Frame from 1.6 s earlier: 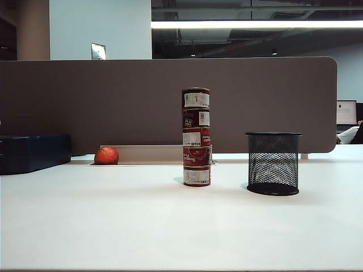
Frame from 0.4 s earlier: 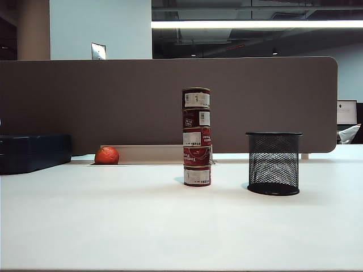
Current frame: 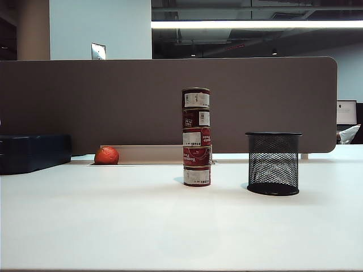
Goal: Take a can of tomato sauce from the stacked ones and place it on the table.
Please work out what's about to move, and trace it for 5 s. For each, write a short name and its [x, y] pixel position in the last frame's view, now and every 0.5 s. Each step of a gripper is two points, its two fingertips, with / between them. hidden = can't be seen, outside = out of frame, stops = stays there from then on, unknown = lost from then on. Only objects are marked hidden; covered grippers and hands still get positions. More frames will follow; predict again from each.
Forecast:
robot's right gripper: outside outside [217, 2]/[248, 30] [186, 51]/[217, 73] [180, 70]/[212, 89] [181, 82]/[214, 98] [181, 86]/[213, 102] [177, 91]/[210, 107] [178, 93]/[203, 105] [182, 91]/[200, 100] [182, 91]/[200, 100]

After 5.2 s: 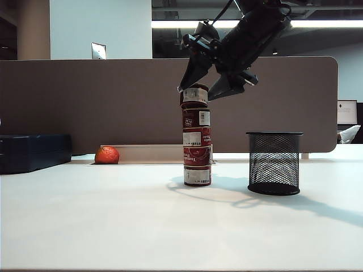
small tomato sauce can: [194, 96] [196, 71] [216, 48] [272, 36] [321, 34] [339, 90] [353, 135] [361, 174] [362, 192] stops
robot's right gripper: [182, 90]/[200, 99] [181, 69]/[199, 78] [201, 38]/[220, 45] [243, 19]/[265, 24] [306, 20]/[331, 24] [318, 79]/[346, 84] [337, 126]/outside [356, 162]/outside outside [362, 188]/outside [360, 188]/outside

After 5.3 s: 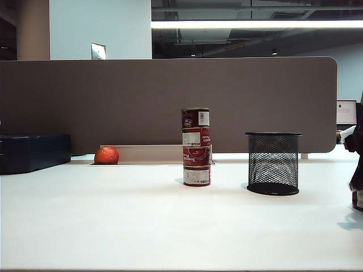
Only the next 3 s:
robot's right gripper: [360, 188]/outside [354, 190]/outside [335, 118]/outside outside outside outside outside

